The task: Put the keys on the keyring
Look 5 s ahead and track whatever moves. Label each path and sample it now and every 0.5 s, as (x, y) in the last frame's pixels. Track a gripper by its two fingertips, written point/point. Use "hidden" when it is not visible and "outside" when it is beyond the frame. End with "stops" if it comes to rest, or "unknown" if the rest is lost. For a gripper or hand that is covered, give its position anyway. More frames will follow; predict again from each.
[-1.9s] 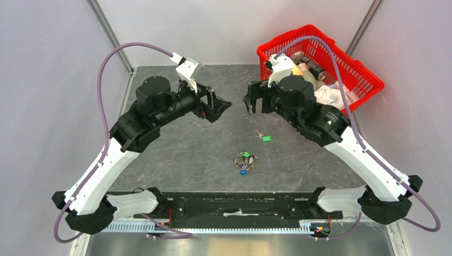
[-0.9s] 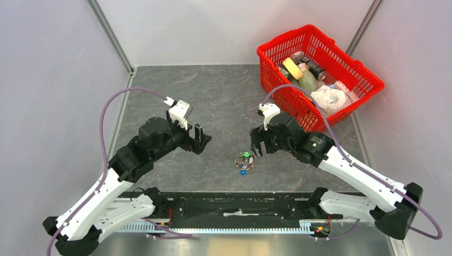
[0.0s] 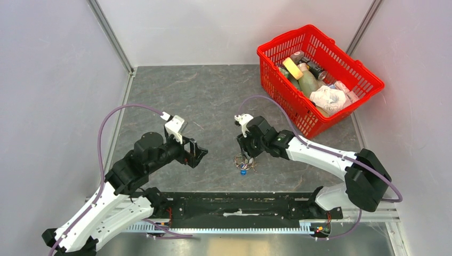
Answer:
robot's right gripper: (242, 154)/(249, 149) (241, 153)/(247, 149) (239, 153)/(245, 149) (239, 154)/(244, 150) (239, 155)/(244, 152) (238, 152)/(243, 149) (238, 160)/(242, 158) (240, 166)/(242, 165) (243, 165)/(247, 162) (250, 160)/(257, 158) (253, 161)/(254, 161)

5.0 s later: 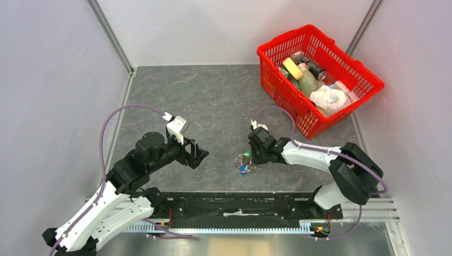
metal keyring with tagged keys: (245, 163) (247, 160) (248, 145) (245, 138) (239, 156) (238, 161) stops
robot's left gripper: (192, 141)/(208, 152) (193, 142)/(208, 152) (194, 142)/(209, 153) (203, 144)/(216, 155) (205, 146)/(217, 157) (205, 146)/(217, 156) (205, 146)/(217, 156) (202, 146)/(214, 156) (191, 146)/(206, 155) stops
robot's right gripper: (253, 161)/(254, 161) (257, 153)/(257, 153) (259, 137)/(259, 137) (255, 128)/(255, 128) (248, 149)/(248, 149) (254, 145)/(263, 144) (242, 154)/(248, 153) (229, 157)/(234, 153) (226, 160)/(230, 154) stops

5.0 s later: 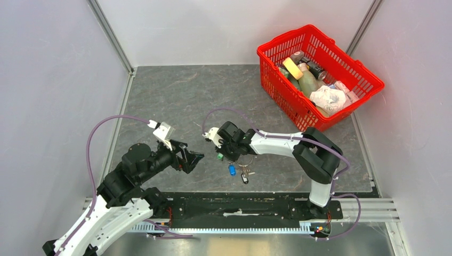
metal keyring with tagged keys: (237, 164) (239, 167) (239, 155) (235, 158) (232, 169) (222, 171) (220, 168) (218, 167) (219, 171) stops
robot's left gripper: (188, 144)/(203, 154) (187, 143)/(202, 152) (191, 142)/(205, 151) (201, 139)/(213, 150) (206, 142)/(210, 160) (206, 147)/(202, 171) (205, 148)/(199, 173) (209, 143)/(204, 168) (209, 138)/(206, 164) (216, 142)/(209, 170) (215, 151)/(210, 168)
robot's right gripper: (228, 158)/(229, 156) (231, 152)/(231, 152) (233, 142)/(233, 142) (232, 144)/(232, 144) (229, 152)/(229, 152) (216, 155)/(216, 155) (212, 149)/(212, 149) (213, 149)/(213, 149) (212, 153)/(212, 153) stops

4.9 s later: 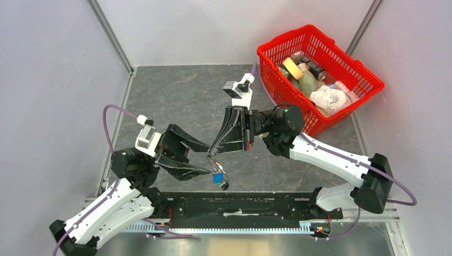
robot's left gripper: (216, 149)/(210, 169) (213, 162)/(213, 162) (210, 164)/(210, 164) (207, 167)/(207, 167) (214, 164)/(214, 164) (216, 164)/(216, 164) (217, 164)/(217, 164) (217, 164)/(217, 164) (217, 167)/(217, 167) (217, 166)/(217, 166) (213, 167)/(213, 167)
robot's right gripper: (209, 152)/(209, 152) (210, 152)/(210, 152) (228, 162)/(209, 147) (237, 147)/(240, 128) (232, 148)/(237, 129) (218, 153)/(219, 137) (211, 165)/(210, 150) (206, 169)/(205, 157) (205, 165)/(205, 160) (206, 164)/(206, 160) (210, 160)/(210, 160)

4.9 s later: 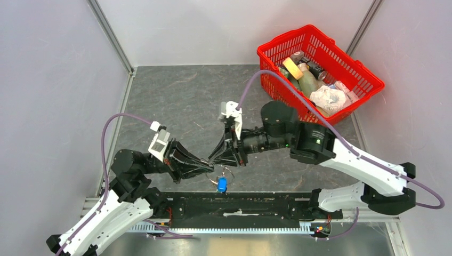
metal keyring with tagged keys: (220, 177) (220, 178) (220, 178) (220, 174) (215, 144) (206, 120) (204, 122) (201, 121) (200, 121) (199, 121) (202, 123)
robot's left gripper: (214, 167)/(214, 167) (213, 168)/(213, 168) (213, 168)/(213, 168) (213, 165)/(213, 165) (208, 133)/(208, 133) (196, 115)/(196, 115) (194, 118)/(194, 118) (193, 119)/(193, 119) stops
robot's right gripper: (208, 161)/(208, 159) (209, 162)/(209, 156) (209, 164)/(210, 155) (221, 164)/(223, 150) (232, 160)/(236, 147) (217, 146)/(225, 138) (210, 138)/(220, 131) (209, 138)/(218, 132) (210, 135)/(214, 132) (207, 131)/(209, 130) (211, 132)/(211, 132)

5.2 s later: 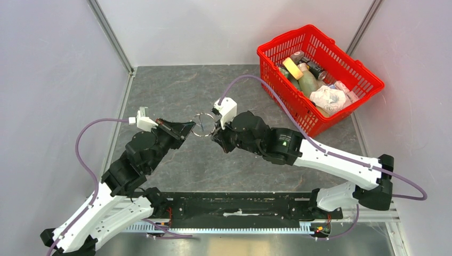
metal keyring with tagged keys: (204, 125) (231, 164) (227, 168) (226, 169) (226, 168) (226, 166) (225, 165) (225, 159) (225, 154) stops
robot's left gripper: (193, 122)/(193, 122) (188, 131)/(192, 125) (208, 136)/(211, 134) (224, 148)/(225, 149) (222, 156)/(222, 158) (224, 158)/(225, 159) (226, 159)/(226, 159) (224, 156)/(224, 156) (220, 148)/(220, 148) stops
robot's right gripper: (213, 137)/(213, 137) (233, 156)/(233, 156) (236, 170)/(236, 170) (229, 167)/(229, 167) (228, 164)/(228, 164) (229, 163)/(229, 163) (230, 165)/(230, 163) (246, 164)/(249, 150) (232, 160)/(235, 151) (227, 158)/(231, 150) (225, 155)/(228, 149)

